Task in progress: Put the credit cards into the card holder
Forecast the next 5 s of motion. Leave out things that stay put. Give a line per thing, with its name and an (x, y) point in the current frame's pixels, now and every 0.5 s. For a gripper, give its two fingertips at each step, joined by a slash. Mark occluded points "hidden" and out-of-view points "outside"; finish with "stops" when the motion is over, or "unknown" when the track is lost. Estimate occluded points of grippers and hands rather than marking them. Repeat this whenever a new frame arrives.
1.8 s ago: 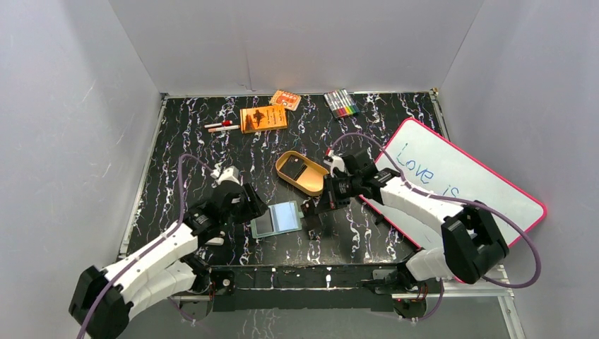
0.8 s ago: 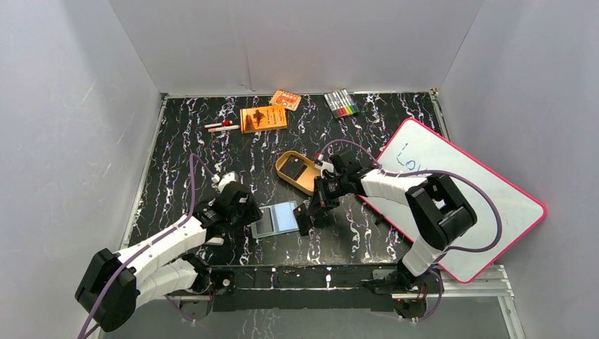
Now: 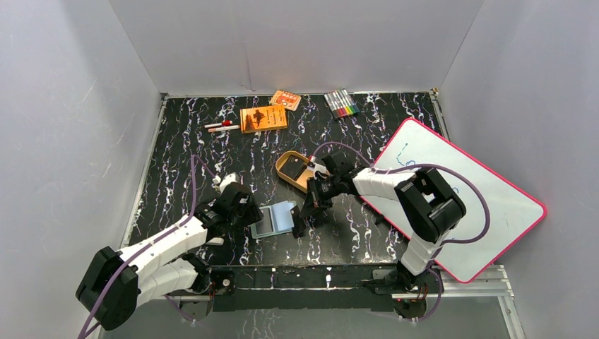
black credit card: (298, 222) (294, 223) (287, 224) (285, 223) (287, 222) (288, 227) (286, 232) (284, 233) (284, 233) stops
robot's left gripper: (249, 219)/(261, 214) (251, 215)/(267, 208) (268, 215)/(283, 211) (274, 214)/(278, 212) (266, 214)/(266, 214) (262, 214)/(263, 214) (266, 211)/(267, 211) stops
robot's right gripper: (300, 216)/(300, 216) (296, 217)/(296, 217) (288, 216)/(288, 216) (288, 215)/(288, 215) (291, 215)/(291, 215) (291, 222)/(291, 222) (288, 228)/(288, 228) (287, 228)/(287, 228) (288, 226)/(288, 226) stops

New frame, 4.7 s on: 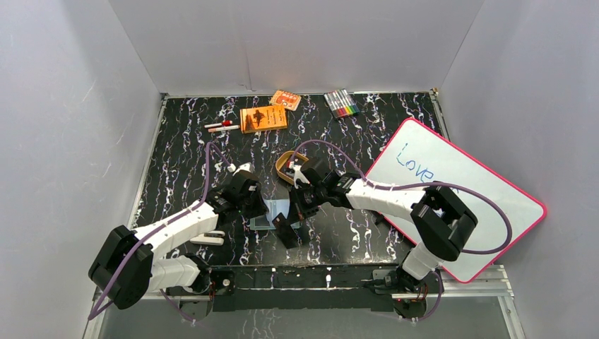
black credit card: (285, 230) (287, 227) (289, 223) (280, 211) (275, 207) stops
robot's left gripper: (267, 210)/(268, 210) (266, 211)/(271, 209) (263, 212)/(271, 210) (248, 210)/(255, 208) (244, 217)/(250, 214) (247, 220)/(251, 219) stops
robot's right gripper: (287, 222)/(287, 222) (285, 221)/(285, 221) (288, 217)/(288, 217) (287, 207)/(287, 207) (276, 200)/(276, 200) (284, 208)/(284, 208) stops

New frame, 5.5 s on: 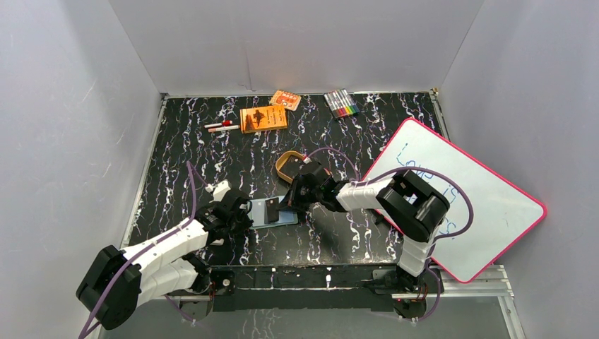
green card holder: (273, 212) (273, 213) (273, 214) (275, 216) (276, 215) (276, 214) (276, 214) (276, 214) (281, 214) (286, 212) (280, 211)
robot's left gripper: (248, 222)/(250, 221) (248, 222)/(250, 221) (248, 222)/(250, 221) (249, 222)/(250, 221) (251, 222)/(253, 222) (250, 223)/(251, 222) (242, 224)/(251, 219) (236, 217)/(251, 208) (235, 217)/(249, 208) (248, 223)/(257, 218) (261, 222)/(263, 221)
robot's right gripper: (278, 208)/(278, 208) (281, 212)/(281, 212) (274, 212)/(274, 212) (272, 214)/(275, 215) (266, 213)/(271, 214) (265, 213)/(274, 215) (288, 200)/(301, 200) (305, 209)/(317, 209) (311, 209)/(311, 209) (306, 205)/(306, 205) (284, 206)/(284, 206)

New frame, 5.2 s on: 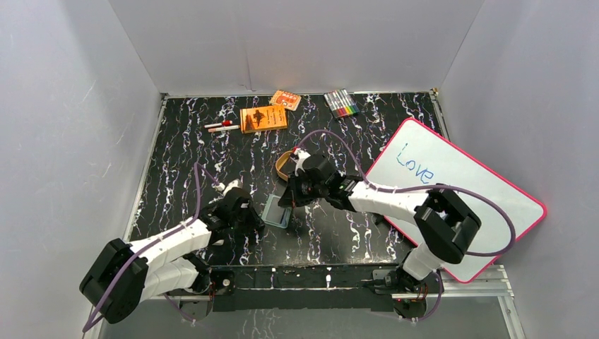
robot's left gripper: (262, 223)/(263, 222) (262, 223)/(263, 222) (253, 220)/(255, 219) (246, 218)/(250, 216) (252, 220)/(256, 218) (268, 219)/(269, 218) (259, 225)/(266, 221) (264, 207)/(270, 204) stops
robot's right gripper: (280, 203)/(280, 203) (262, 200)/(262, 200) (249, 196)/(264, 193) (277, 190)/(287, 187) (286, 214)/(299, 213) (280, 208)/(293, 207) (275, 208)/(288, 207) (275, 208)/(288, 207) (275, 208)/(288, 207) (274, 214)/(289, 213) (280, 211)/(293, 212)

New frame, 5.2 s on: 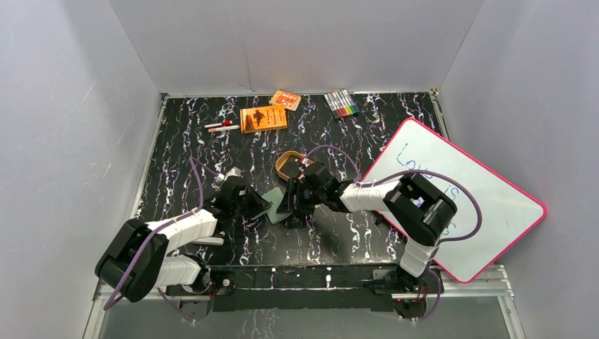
green card holder: (276, 206) (276, 205) (275, 204) (273, 200) (266, 173) (299, 144) (294, 128) (287, 138) (285, 139) (283, 141) (274, 151)
robot's left gripper: (267, 205)/(269, 204) (268, 204)/(269, 203) (268, 204)/(269, 203) (267, 204)/(268, 203) (243, 178)/(256, 166) (235, 157)/(251, 145) (257, 142)/(269, 132) (266, 141)/(276, 132) (273, 145)/(279, 137) (277, 141)/(279, 138) (271, 148)/(272, 147)
robot's right gripper: (277, 210)/(289, 212) (279, 210)/(282, 210) (274, 209)/(280, 210) (274, 209)/(276, 209) (272, 184)/(274, 182) (307, 151)/(310, 148) (302, 130)/(304, 128) (294, 138)/(296, 136) (294, 138)/(295, 137) (291, 141)/(292, 140) (265, 174)/(272, 156)

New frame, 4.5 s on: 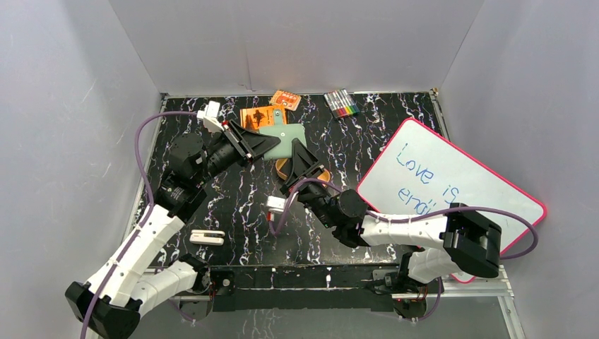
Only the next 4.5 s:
green card holder: (283, 141) (273, 152) (253, 178) (269, 198) (275, 198) (274, 197) (276, 185) (281, 159) (281, 150) (281, 147)
robot's left gripper: (278, 141)/(279, 138) (269, 149)/(271, 148) (248, 175)/(250, 178) (262, 198)/(262, 203) (268, 193)/(267, 198) (269, 191)/(268, 196) (261, 164)/(267, 197) (261, 147)/(264, 166) (271, 143)/(268, 155) (280, 150)/(278, 154)
robot's right gripper: (290, 142)/(292, 140) (263, 178)/(270, 157) (286, 198)/(295, 166) (293, 220)/(290, 189) (282, 214)/(279, 197) (278, 206)/(277, 199) (279, 195)/(279, 192) (285, 167)/(286, 164) (283, 160)/(283, 157) (282, 154)/(282, 152)

